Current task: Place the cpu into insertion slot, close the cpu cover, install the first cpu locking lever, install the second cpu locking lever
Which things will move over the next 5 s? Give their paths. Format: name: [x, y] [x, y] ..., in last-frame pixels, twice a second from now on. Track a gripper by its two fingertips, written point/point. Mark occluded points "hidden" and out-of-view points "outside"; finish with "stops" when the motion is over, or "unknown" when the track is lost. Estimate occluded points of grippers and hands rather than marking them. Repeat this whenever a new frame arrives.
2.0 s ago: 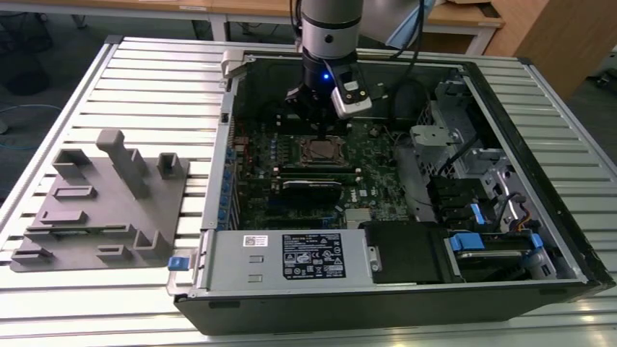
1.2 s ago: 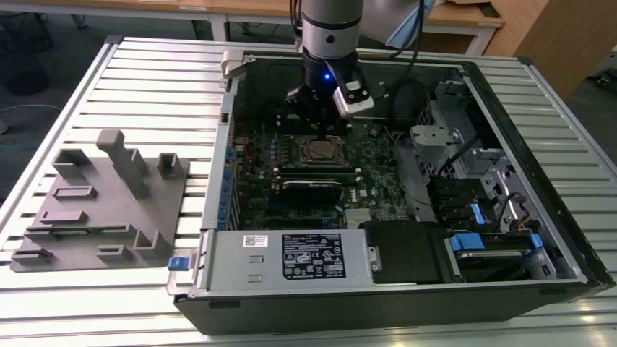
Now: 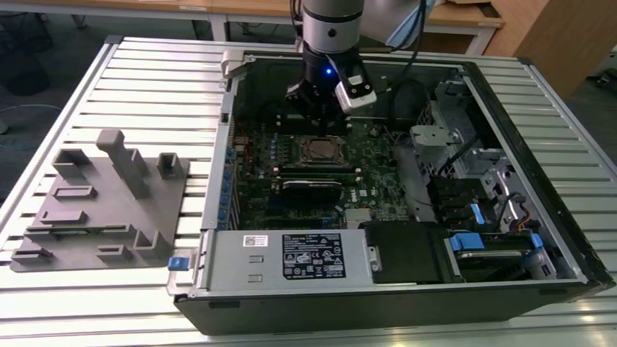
gripper: [323, 141]/[323, 141] [323, 141]/[323, 141] [324, 146]/[323, 146] [324, 152]/[324, 152] [325, 155]/[325, 155] [325, 155]/[324, 155] [324, 156]/[324, 156] [320, 158]/[319, 158] stops

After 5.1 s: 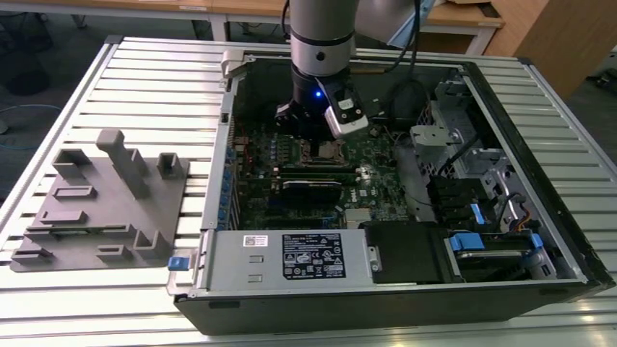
gripper: [316, 160]/[316, 160] [316, 160]/[316, 160] [315, 161]/[315, 161] [315, 163]/[315, 163] [314, 165]/[314, 165] [314, 166]/[314, 166] [314, 166]/[314, 166] [314, 167]/[313, 167] [312, 168]/[312, 168] [309, 169]/[308, 169] [308, 171]/[308, 171]

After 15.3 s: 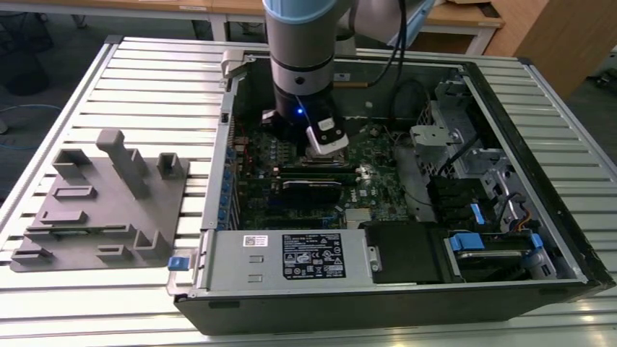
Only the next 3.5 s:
gripper: [303, 159]/[303, 159] [310, 159]/[310, 159] [318, 159]/[318, 159] [323, 158]/[323, 158] [324, 159]/[324, 159] [324, 155]/[324, 155] stops

